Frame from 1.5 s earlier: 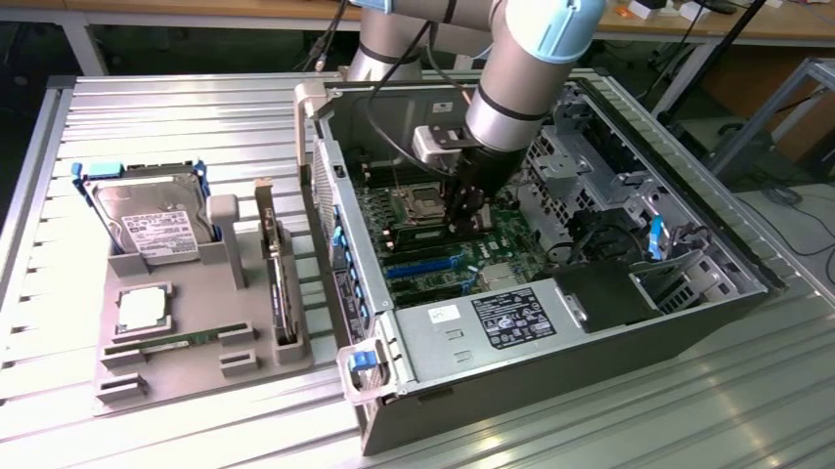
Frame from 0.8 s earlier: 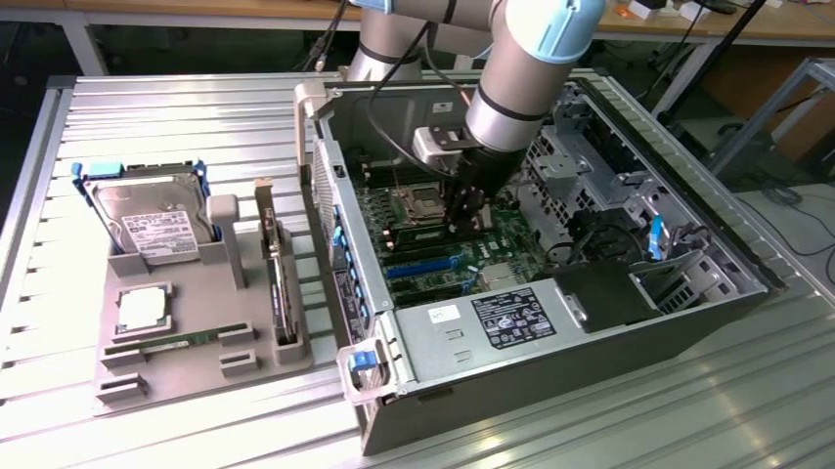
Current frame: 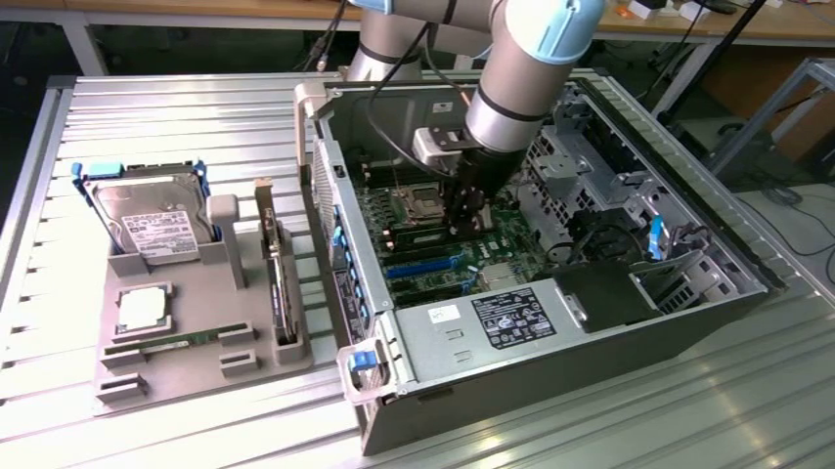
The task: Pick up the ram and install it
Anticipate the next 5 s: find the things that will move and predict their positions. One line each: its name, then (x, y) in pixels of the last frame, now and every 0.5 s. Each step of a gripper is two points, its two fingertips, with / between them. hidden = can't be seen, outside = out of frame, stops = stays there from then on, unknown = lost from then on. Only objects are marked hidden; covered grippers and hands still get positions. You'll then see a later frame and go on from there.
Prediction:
gripper: (448, 233)/(450, 239) (456, 214)/(458, 217) (461, 202)/(461, 202) (461, 202)/(461, 202) (464, 200)/(464, 200) (481, 203)/(481, 204) (481, 211)/(481, 211) (483, 218)/(483, 219) (482, 223)/(482, 223) (481, 224)/(481, 224) (466, 218)/(467, 218)

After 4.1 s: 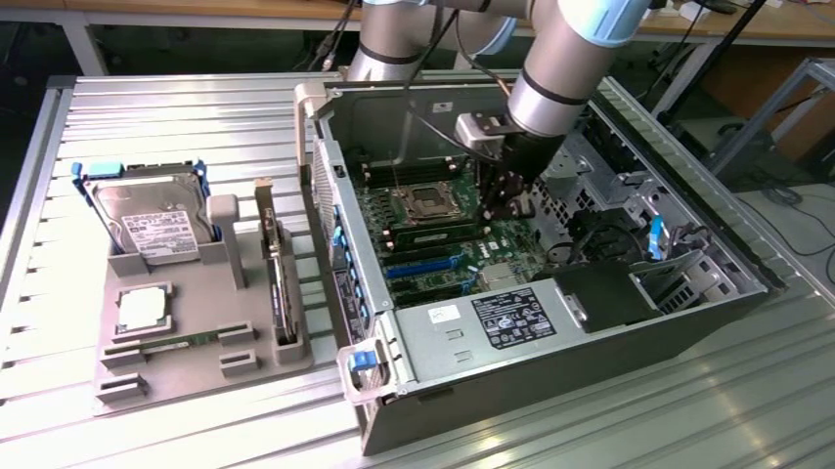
gripper: (482, 222)/(482, 223) (481, 219)/(481, 219) (460, 219)/(460, 219) (440, 222)/(440, 223) (415, 226)/(415, 226) (403, 229)/(403, 229) (401, 234)/(401, 235) (401, 236)/(401, 236) (400, 239)/(400, 239) (405, 226)/(405, 226) (426, 219)/(426, 219)

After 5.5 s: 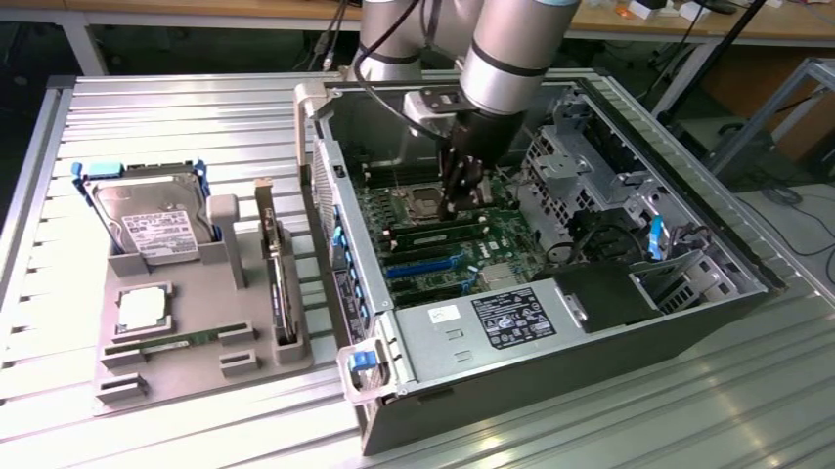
gripper: (455, 215)/(455, 215) (480, 204)/(480, 204) (500, 184)/(500, 184) stops

